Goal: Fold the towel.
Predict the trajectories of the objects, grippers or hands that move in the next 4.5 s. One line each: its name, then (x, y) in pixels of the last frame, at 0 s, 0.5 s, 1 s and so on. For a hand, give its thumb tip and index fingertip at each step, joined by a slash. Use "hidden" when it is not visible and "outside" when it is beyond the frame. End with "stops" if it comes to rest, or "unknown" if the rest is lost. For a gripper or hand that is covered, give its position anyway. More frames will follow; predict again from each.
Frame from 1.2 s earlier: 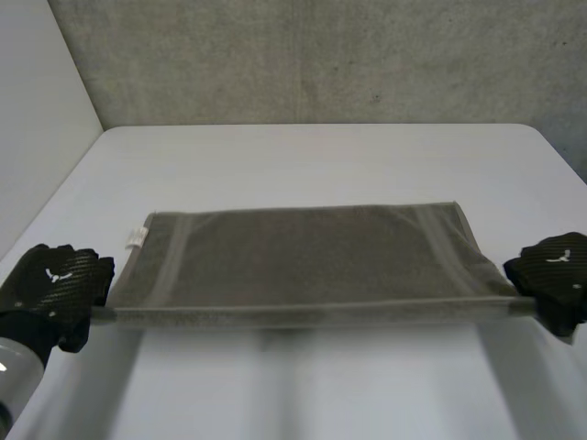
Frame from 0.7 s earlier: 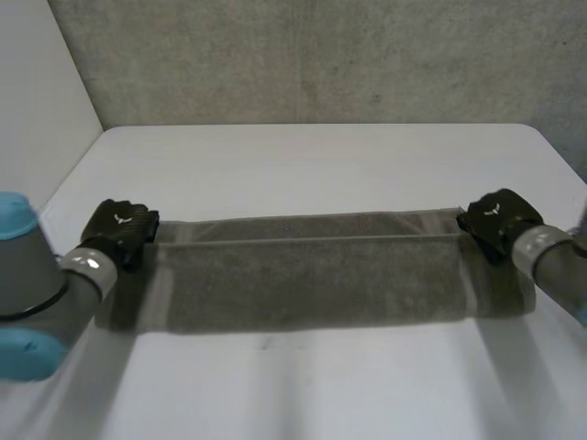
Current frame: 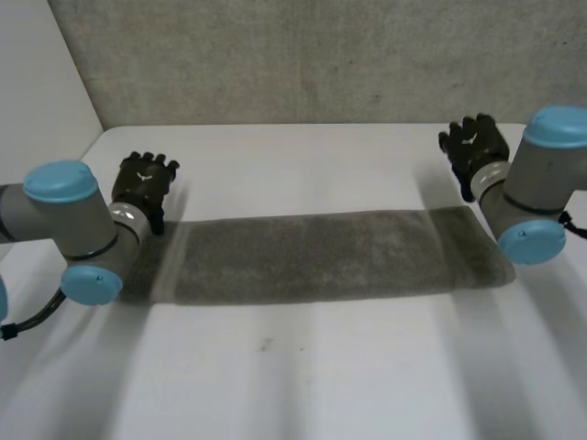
gray towel: (310, 257) (310, 257) (332, 260) (397, 268) (374, 269) (350, 268) (340, 266) (329, 265) (327, 270) (326, 276)
left robot hand: (158, 231)/(175, 165) (157, 233)/(157, 150) (155, 237)/(147, 147) (154, 242)/(148, 152) (175, 249)/(179, 151) (186, 245)/(193, 143) (194, 238)/(202, 133) (201, 231)/(212, 124) (248, 260)/(258, 162) (293, 290)/(303, 203)
right robot hand: (468, 198)/(443, 137) (490, 260)/(470, 211) (527, 275)/(513, 240) (566, 261)/(558, 238) (293, 241)/(286, 226) (288, 250)/(281, 235) (283, 260)/(274, 245) (277, 271)/(267, 255) (323, 286)/(309, 240) (371, 298)/(352, 222)

